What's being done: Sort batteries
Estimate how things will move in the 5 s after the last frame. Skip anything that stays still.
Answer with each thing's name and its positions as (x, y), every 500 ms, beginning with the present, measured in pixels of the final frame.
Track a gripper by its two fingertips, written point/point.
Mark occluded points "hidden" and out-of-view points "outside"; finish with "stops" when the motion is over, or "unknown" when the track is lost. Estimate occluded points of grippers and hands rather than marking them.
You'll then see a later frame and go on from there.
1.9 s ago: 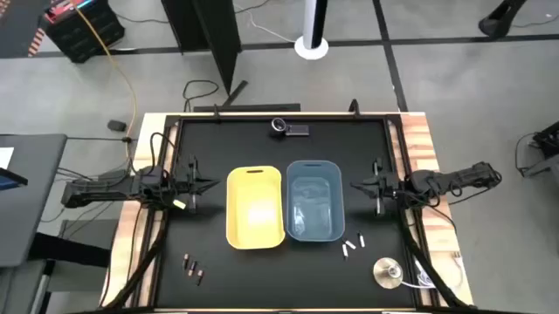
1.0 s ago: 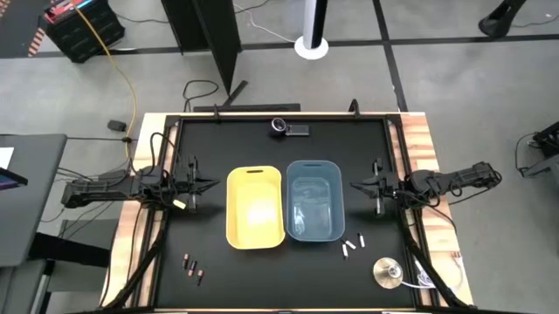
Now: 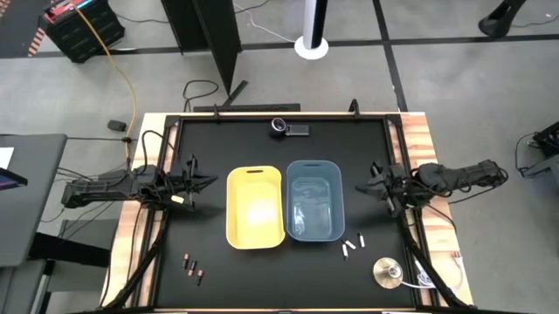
right gripper: (355, 186)/(355, 188) (364, 201)/(365, 207) (359, 220)/(362, 229) (354, 236)/(359, 247) (355, 236)/(362, 245) (356, 237)/(364, 244) (357, 237)/(365, 243) (358, 238)/(365, 242) (360, 237)/(365, 240) (350, 227)/(354, 230) (335, 218)/(339, 223)

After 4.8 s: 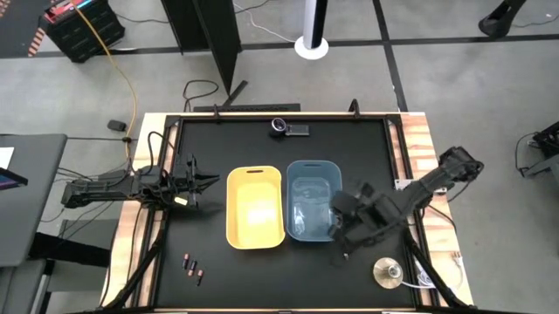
right gripper: (333, 215)/(336, 219) (338, 222)/(342, 229) (343, 229)/(348, 240) (363, 253)/(359, 267) (360, 265)/(352, 271) (354, 254)/(348, 262) (350, 244)/(345, 254) (348, 240)/(344, 249) stops

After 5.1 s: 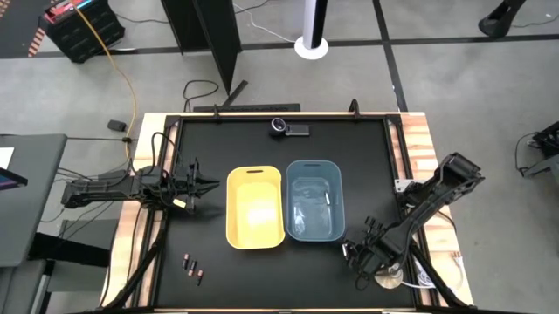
white battery: (349, 244) (350, 242) (358, 244) (352, 235) (329, 221) (321, 222) (321, 226) (321, 229) stops
right gripper: (349, 241)/(346, 246) (350, 239)/(347, 244) (358, 241)/(356, 245) (353, 233)/(351, 237) (333, 214)/(332, 222) (330, 212)/(328, 226) (335, 227)/(333, 242) (341, 242)/(339, 259) (339, 242)/(341, 258) (342, 247)/(346, 255) (349, 247)/(349, 252)

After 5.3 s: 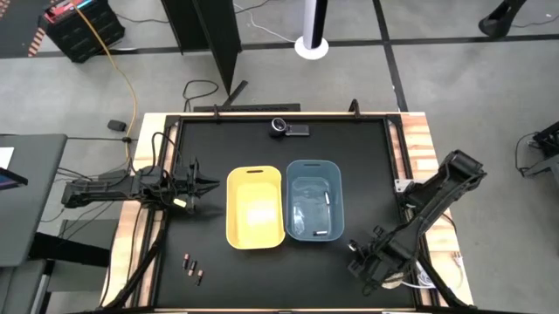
white battery: (353, 249) (341, 235) (322, 202) (311, 196) (308, 178) (309, 187) (309, 186) (309, 182) stops
left gripper: (220, 181)/(220, 185) (219, 182)/(219, 186) (217, 191)/(216, 195) (213, 193)/(208, 204) (231, 192)/(231, 202) (204, 228)/(196, 239) (196, 255)/(183, 261) (195, 260)/(182, 264) stops
right gripper: (354, 246)/(351, 251) (342, 233)/(341, 237) (323, 199)/(321, 205) (318, 184)/(313, 202) (314, 189)/(308, 206) (313, 189)/(308, 207) (313, 188)/(307, 205) (313, 191)/(308, 209) (314, 197)/(309, 214) stops

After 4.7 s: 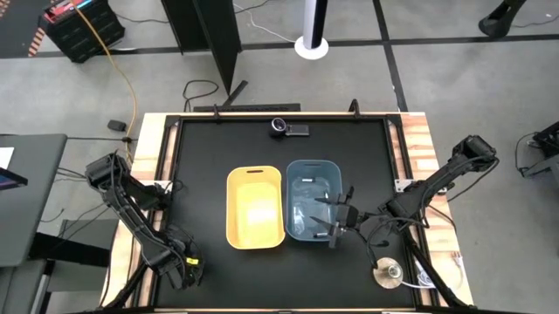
left gripper: (192, 260)/(180, 262) (192, 260)/(180, 262) (191, 261)/(181, 262) (190, 261)/(182, 261) (189, 261)/(183, 261) (190, 257)/(185, 257) (212, 237)/(207, 239) (241, 214)/(234, 219) (228, 230)/(217, 237) (201, 263)/(189, 266) (197, 269)/(185, 270)

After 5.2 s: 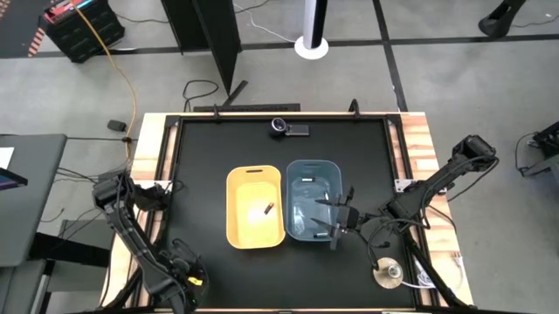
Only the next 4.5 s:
left gripper: (197, 268)/(186, 268) (197, 269)/(187, 267) (196, 269)/(190, 267) (194, 267)/(189, 265) (202, 253)/(196, 254) (227, 228)/(220, 234) (235, 224)/(226, 231) (217, 251)/(207, 256) (206, 270)/(195, 272) (205, 276)/(194, 276)

